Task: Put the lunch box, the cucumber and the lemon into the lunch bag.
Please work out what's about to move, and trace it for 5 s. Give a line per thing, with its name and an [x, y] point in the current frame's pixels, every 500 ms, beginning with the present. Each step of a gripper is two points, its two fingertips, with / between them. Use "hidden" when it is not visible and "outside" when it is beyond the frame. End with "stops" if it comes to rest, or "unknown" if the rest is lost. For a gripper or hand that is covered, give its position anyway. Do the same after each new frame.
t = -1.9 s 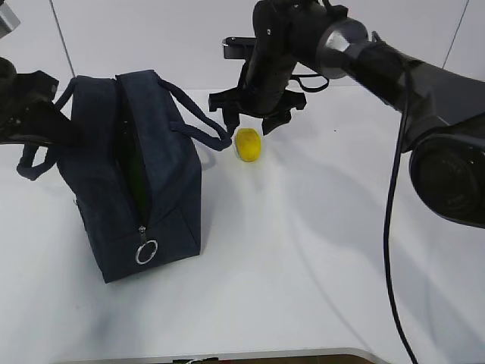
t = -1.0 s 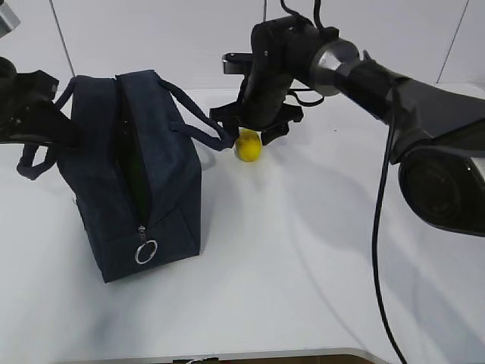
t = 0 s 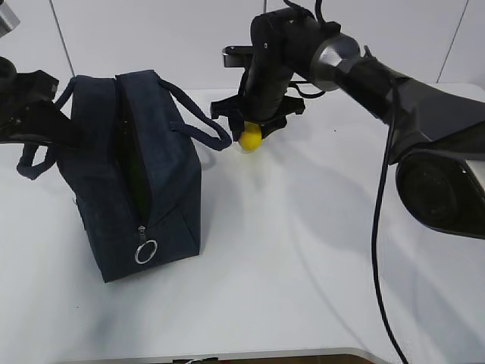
yellow lemon: [249, 135] [219, 83] [189, 30] [127, 37] [130, 95] [133, 135] [136, 152] [135, 155] hidden hidden hidden
robot's left gripper: [83, 140]/[84, 140] [83, 140]/[84, 140] [85, 138]/[86, 138] [86, 139]/[86, 139] [86, 140]/[87, 139] [86, 141]/[87, 141] [86, 141]/[87, 140] [88, 139]/[89, 139] [100, 127]/[100, 126] stops
robot's right gripper: [237, 137]/[260, 135] [234, 112]/[257, 111] [178, 24]/[205, 33] [96, 16]/[128, 28] [111, 102]/[142, 104] [111, 128]/[145, 125] [125, 128]/[159, 122] [136, 101]/[170, 94] [149, 87]/[182, 81] [162, 115]/[195, 110] [164, 112]/[185, 109]

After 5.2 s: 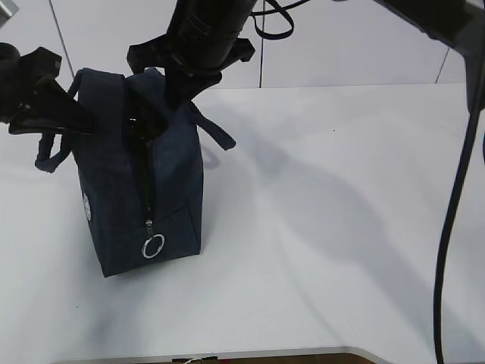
navy lunch bag: [139, 168] [163, 158] [226, 174] [249, 179] [252, 174] [250, 166] stops
robot's left gripper: [99, 127]/[100, 126] [124, 121]/[124, 121] [189, 116]/[189, 116] [215, 131]/[216, 130] [225, 131]/[225, 130] [219, 124]/[219, 124] [218, 121]/[218, 121] [217, 121]/[218, 121] [217, 121]/[218, 121] [217, 121]/[218, 121] [215, 124]/[222, 123]
robot's right gripper: [172, 102]/[177, 101] [192, 84]/[193, 83] [264, 107]/[265, 106] [298, 128]/[299, 128] [286, 112]/[287, 112] [283, 110]/[284, 110] [262, 112]/[290, 103] [278, 56]/[310, 43] [303, 119]/[334, 102] [292, 239]/[313, 205] [287, 259]/[305, 221]

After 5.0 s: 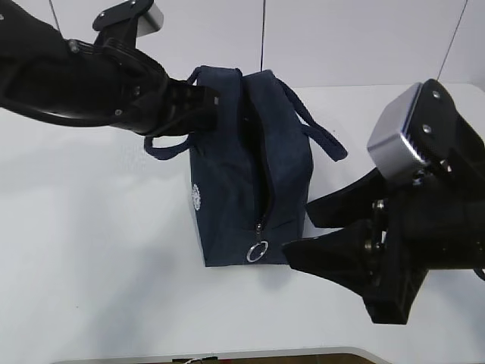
robot's left gripper: [215, 124]/[222, 123] [202, 108]/[233, 106] [192, 153]/[219, 162] [170, 181]/[201, 185] [196, 177]/[228, 181] [200, 191]/[233, 194] [215, 195]/[221, 195] [220, 201]/[221, 201] stops
robot's right gripper: [287, 259]/[305, 221] [289, 253]/[308, 215] [291, 239]/[311, 204] [289, 241]/[310, 207] [285, 259]/[305, 226] [285, 258]/[305, 225] [285, 267]/[301, 230] [267, 297]/[279, 258] [242, 279]/[255, 246] [226, 287]/[239, 255] [222, 273]/[235, 242]

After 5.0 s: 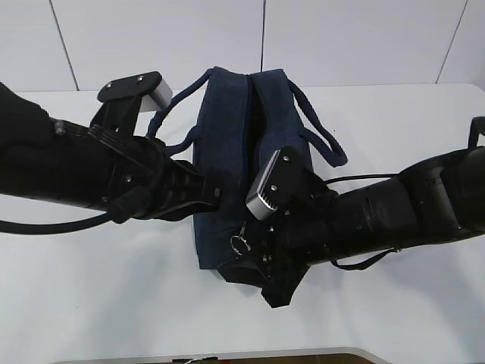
robot's right gripper: [222, 273]/[235, 242] [226, 277]/[238, 246] [227, 264]/[234, 248] [227, 257]/[232, 244] [235, 250]/[235, 250] [240, 262]/[240, 261] [252, 263]/[252, 263] [270, 275]/[270, 274] [285, 269]/[285, 269] [297, 267]/[297, 267] [281, 238]/[281, 238]

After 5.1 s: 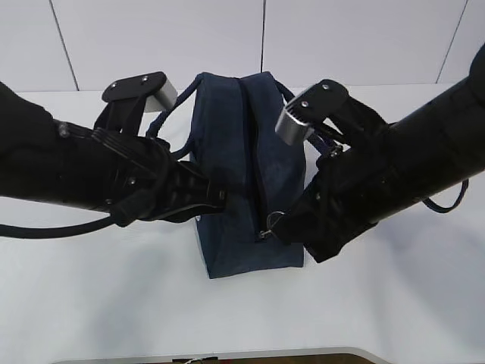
navy lunch bag: [248, 173] [246, 171] [244, 167] [244, 165] [243, 163] [245, 164] [249, 167] [249, 168] [248, 169] stops
robot's left gripper: [224, 201]/[224, 201] [224, 200]/[224, 200] [223, 194]/[223, 194] [223, 194]/[223, 194] [222, 184]/[222, 184] [218, 185]/[224, 186] [208, 197]/[238, 206] [202, 215]/[231, 229] [210, 214]/[243, 229] [229, 231]/[230, 232] [229, 228]/[230, 229]
robot's right gripper: [279, 235]/[279, 235] [267, 215]/[268, 215] [260, 183]/[260, 183] [269, 178]/[269, 178] [264, 151]/[265, 151] [269, 163]/[269, 163] [269, 172]/[269, 172] [268, 170]/[268, 170] [261, 170]/[262, 170] [260, 172]/[261, 172] [257, 145]/[257, 145]

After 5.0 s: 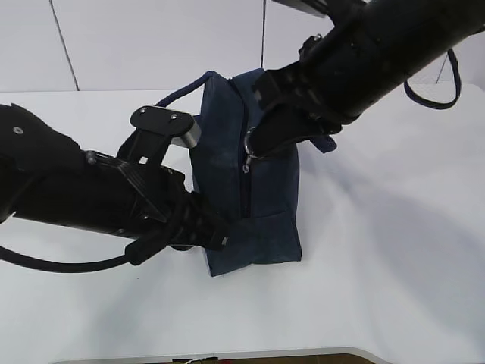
navy lunch bag: [246, 170] [246, 169] [248, 168] [250, 173] [251, 171] [250, 171] [249, 170] [249, 170] [199, 133] [180, 125] [180, 132]
robot's left gripper: [229, 229]/[230, 229] [229, 226]/[230, 227] [229, 225]/[229, 225] [225, 234]/[225, 234] [225, 235]/[225, 235] [224, 236]/[225, 236] [223, 233]/[224, 233] [214, 219]/[215, 220] [143, 147]/[144, 147] [111, 142]/[111, 142] [112, 151]/[113, 151]
robot's right gripper: [256, 146]/[257, 146] [251, 116]/[252, 116] [263, 88]/[263, 88] [261, 66]/[261, 66] [254, 43]/[254, 43] [248, 50]/[248, 51] [257, 68]/[257, 68] [268, 74]/[268, 74] [276, 56]/[276, 56] [272, 56]/[272, 56] [276, 62]/[276, 62]

